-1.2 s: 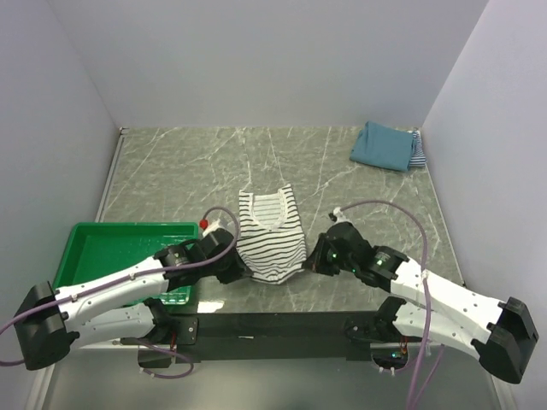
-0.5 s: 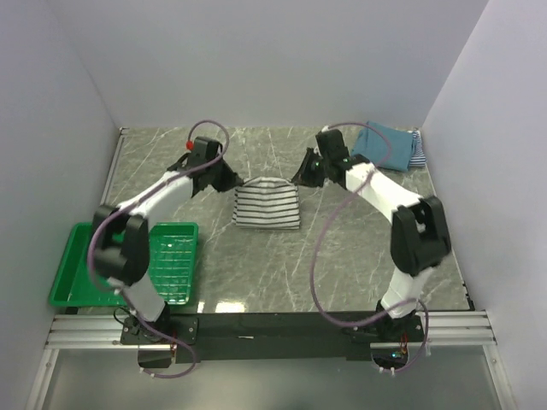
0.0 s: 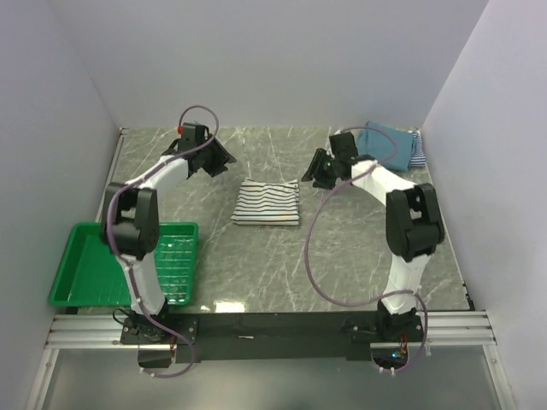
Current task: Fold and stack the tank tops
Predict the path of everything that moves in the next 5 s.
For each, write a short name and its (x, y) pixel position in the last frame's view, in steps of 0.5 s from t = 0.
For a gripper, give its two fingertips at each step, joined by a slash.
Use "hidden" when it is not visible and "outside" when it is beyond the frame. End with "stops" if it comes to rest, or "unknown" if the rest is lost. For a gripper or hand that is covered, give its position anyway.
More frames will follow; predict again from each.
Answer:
black-and-white striped tank top: (267, 203) (267, 203) (268, 205) (268, 205) (269, 206) (271, 207) (271, 208) (279, 205) (313, 168) (342, 148) (357, 143)
robot's left gripper: (228, 169)/(236, 161) (259, 208)/(259, 208) (261, 220)/(261, 220) (268, 215)/(268, 215) (284, 224)/(284, 224) (287, 225)/(287, 225) (287, 226)/(287, 226) (285, 198)/(285, 198) (249, 190)/(249, 190) (237, 192)/(237, 192) (236, 197)/(236, 197)
robot's right gripper: (302, 180)/(312, 185) (302, 210)/(313, 215) (297, 208)/(309, 214) (294, 207)/(307, 214) (298, 207)/(312, 215) (291, 203)/(304, 210) (293, 208)/(295, 209) (302, 205)/(302, 205) (333, 155)/(333, 155) (359, 131)/(359, 131) (370, 120)/(370, 120)

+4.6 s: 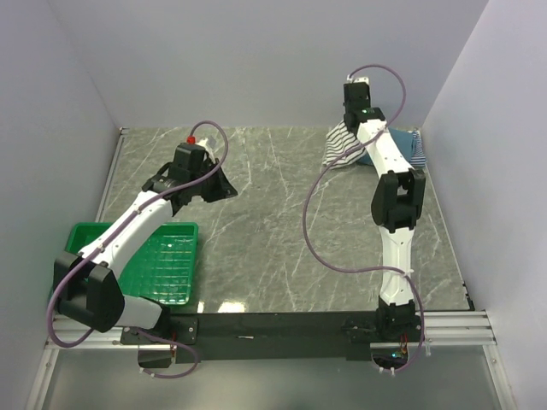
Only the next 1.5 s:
black-and-white striped tank top: (345, 145) (359, 143) (371, 142) (376, 149)
robot's right gripper: (361, 127)/(361, 127) (372, 119)/(372, 119) (397, 136)/(397, 136) (391, 145)/(413, 154)

